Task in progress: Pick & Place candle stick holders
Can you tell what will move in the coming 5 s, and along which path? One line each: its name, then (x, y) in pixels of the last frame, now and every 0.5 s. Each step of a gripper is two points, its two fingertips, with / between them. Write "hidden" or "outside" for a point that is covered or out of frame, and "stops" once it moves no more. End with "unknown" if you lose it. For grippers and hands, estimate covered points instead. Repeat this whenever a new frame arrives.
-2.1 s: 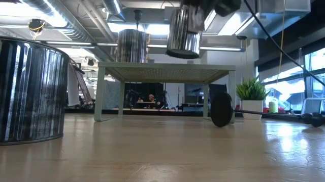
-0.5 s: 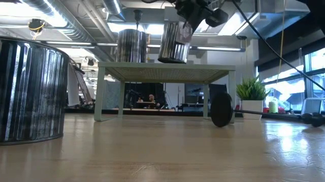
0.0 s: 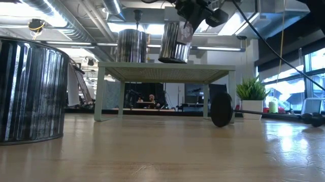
robot's right gripper: (190, 36)/(190, 36) (190, 36)/(190, 36) (188, 35)/(188, 35) (185, 39)/(186, 39) (184, 40)/(185, 41) (183, 41)/(184, 41) (183, 35)/(183, 36) (182, 34)/(183, 35) (181, 34)/(182, 34) (181, 33)/(182, 34) (179, 33)/(184, 36)

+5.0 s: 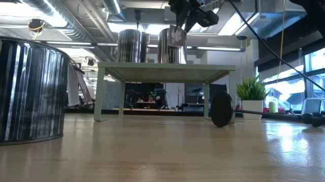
robot's right gripper: (179, 33)/(184, 36) (175, 26)/(180, 30) outside outside outside outside outside outside outside (318, 53)/outside (298, 17)/(313, 19)

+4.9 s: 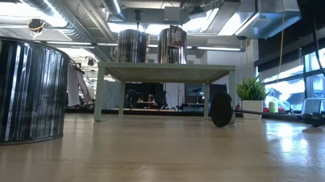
black candlestick holder: (268, 113) (268, 113) (268, 113) (268, 113) (268, 113) (267, 113) (267, 113) (276, 113) (308, 95) hidden hidden
robot's right gripper: (311, 22)/outside (296, 37)/(304, 39) (309, 63)/(299, 67) (309, 96)/(297, 96) (293, 106)/(283, 106) (280, 120)/(271, 118) (280, 124)/(272, 122) (287, 124)/(286, 124) outside outside outside

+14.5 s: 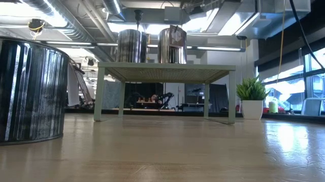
black candlestick holder: hidden hidden hidden hidden hidden hidden hidden hidden hidden (164, 6) (171, 8)

